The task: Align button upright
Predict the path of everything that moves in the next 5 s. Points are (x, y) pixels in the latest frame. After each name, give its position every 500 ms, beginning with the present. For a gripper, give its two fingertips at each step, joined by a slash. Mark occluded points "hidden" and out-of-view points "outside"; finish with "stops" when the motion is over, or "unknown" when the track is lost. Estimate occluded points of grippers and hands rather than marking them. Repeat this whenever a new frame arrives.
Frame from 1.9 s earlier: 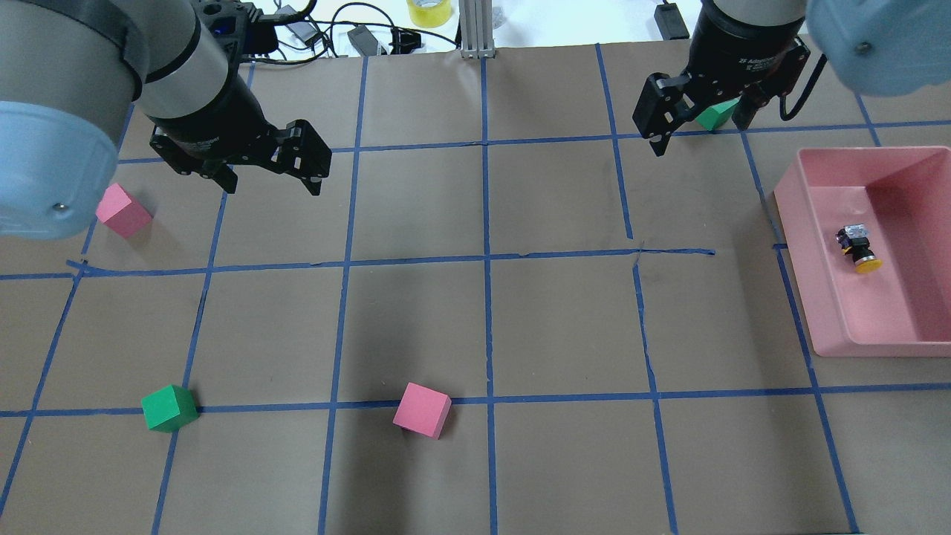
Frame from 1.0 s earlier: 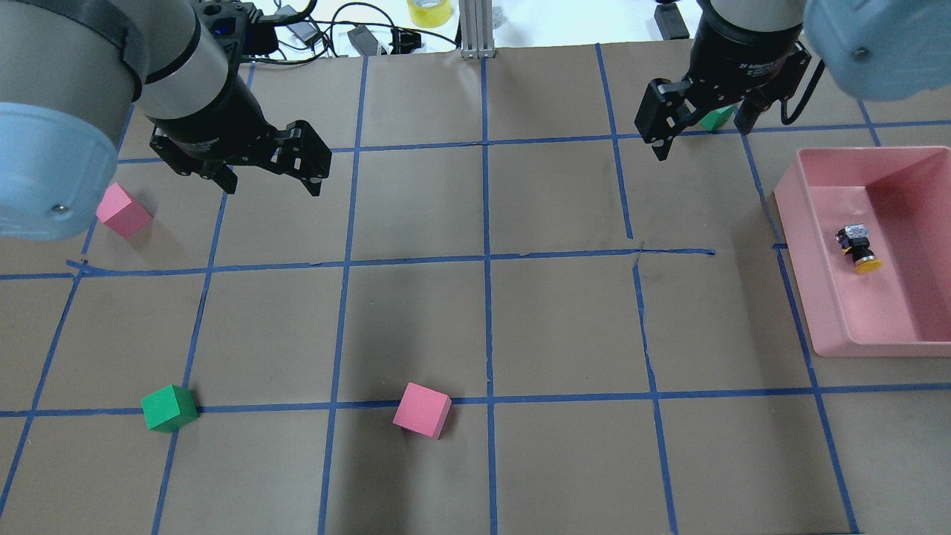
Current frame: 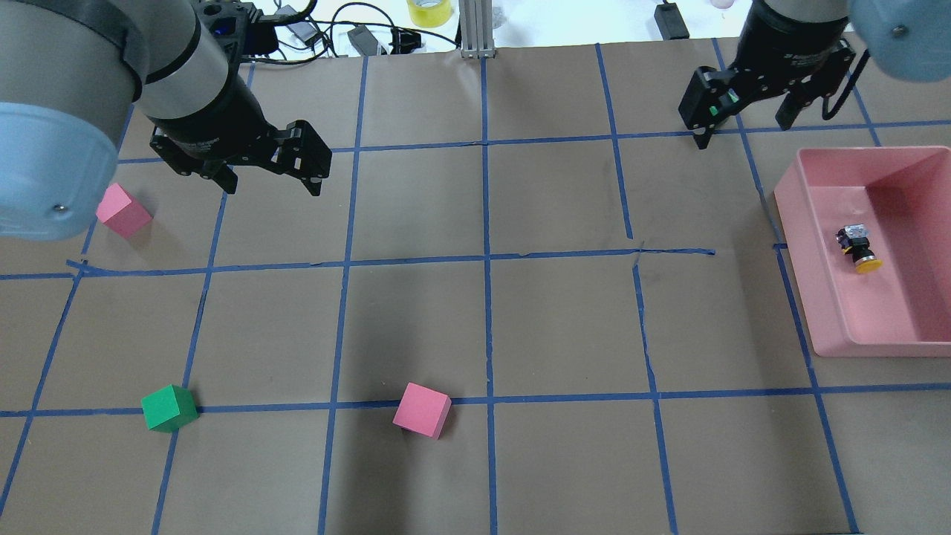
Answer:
yellow-capped black push button: (857, 247) (857, 247) (857, 247) (857, 247) (857, 247) (857, 247) (857, 247) (857, 247) (863, 242) (881, 223) (876, 174)
robot's right gripper: (703, 142)/(780, 126) (788, 145)/(864, 138) (843, 182)/(912, 175) (858, 215)/(921, 210) (846, 234)/(906, 234) (832, 254)/(890, 255) (832, 257)/(890, 258) (838, 261)/(884, 263) (851, 259)/(876, 259) (871, 239)/(898, 239) (876, 194)/(906, 193)

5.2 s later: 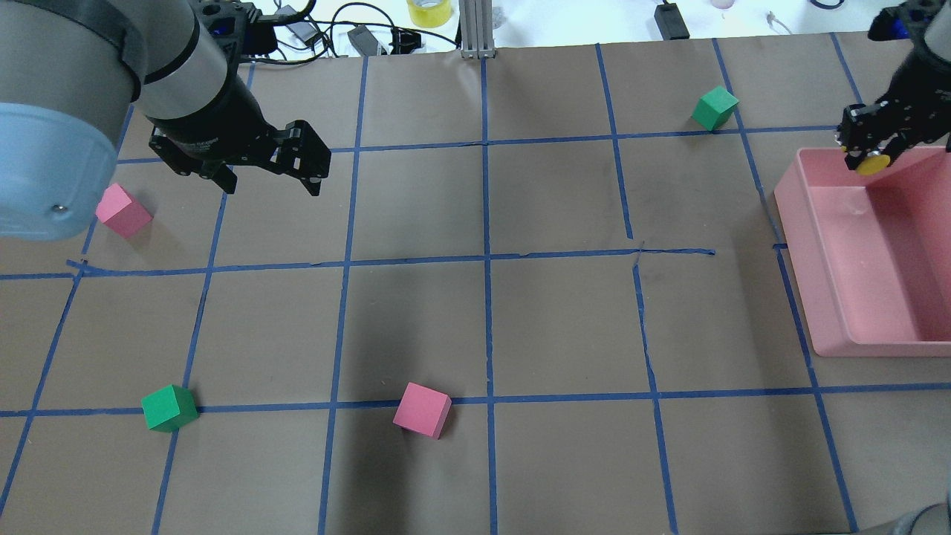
yellow-capped black push button: (868, 147) (726, 160) (584, 174) (504, 189) (478, 207) stops
robot's left gripper: (237, 188)/(314, 189) (237, 188)/(315, 189) (237, 188)/(315, 189) (238, 189)/(315, 190) (238, 188)/(315, 189) (239, 192)/(316, 193) (253, 210)/(327, 210) (285, 237)/(353, 238) (338, 279)/(399, 280) (376, 280)/(431, 280) (416, 248)/(466, 247)
robot's right gripper: (853, 165)/(883, 162) (699, 147)/(727, 146) (549, 171)/(573, 173) (487, 209)/(509, 213) (469, 220)/(491, 223) (465, 220)/(486, 222) (453, 210)/(498, 214) (479, 201)/(536, 202) (604, 168)/(670, 161) (642, 157)/(715, 148) (645, 150)/(720, 141)

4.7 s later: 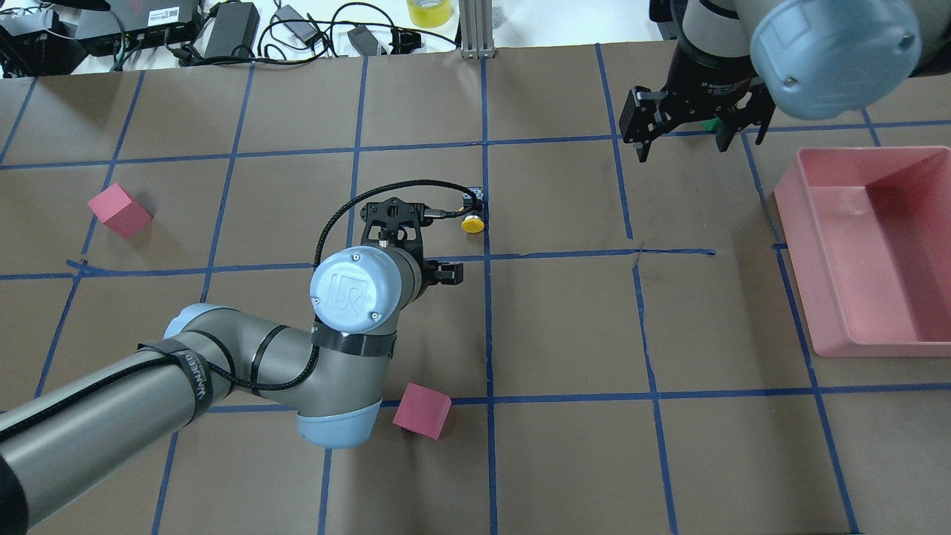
yellow-capped black push button: (473, 210) (473, 210) (473, 210) (473, 210) (473, 210) (473, 210) (468, 207) hidden (448, 188) (478, 210) (486, 225)
robot's left gripper: (391, 269)/(443, 269) (424, 243)/(474, 241) (448, 231)/(495, 226) (455, 228)/(497, 224) (456, 224)/(494, 222) (460, 224)/(485, 224) (457, 215)/(479, 216) (430, 201)/(453, 200) (437, 199)/(460, 191) (473, 220)/(491, 202) (484, 232)/(497, 213)

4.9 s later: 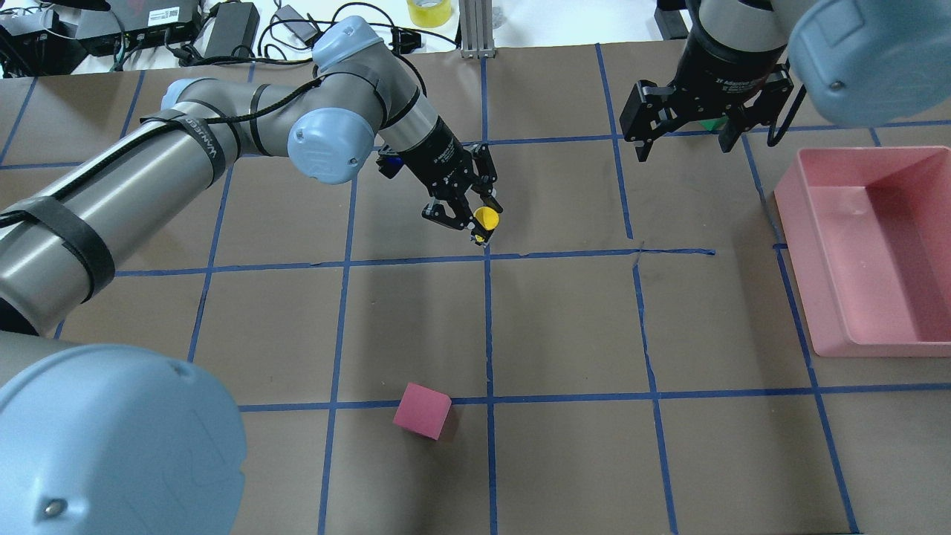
yellow-capped black push button: (484, 224) (495, 231) (493, 242) (489, 254) stops
robot's left gripper: (483, 232)/(496, 212) (495, 238)/(506, 218) (493, 251)/(504, 232) (485, 259)/(498, 239) (441, 227)/(473, 186) (329, 184)/(385, 158) (225, 174)/(296, 179) (207, 191)/(286, 191) (238, 208)/(318, 204) (244, 208)/(323, 209) (221, 190)/(301, 192)

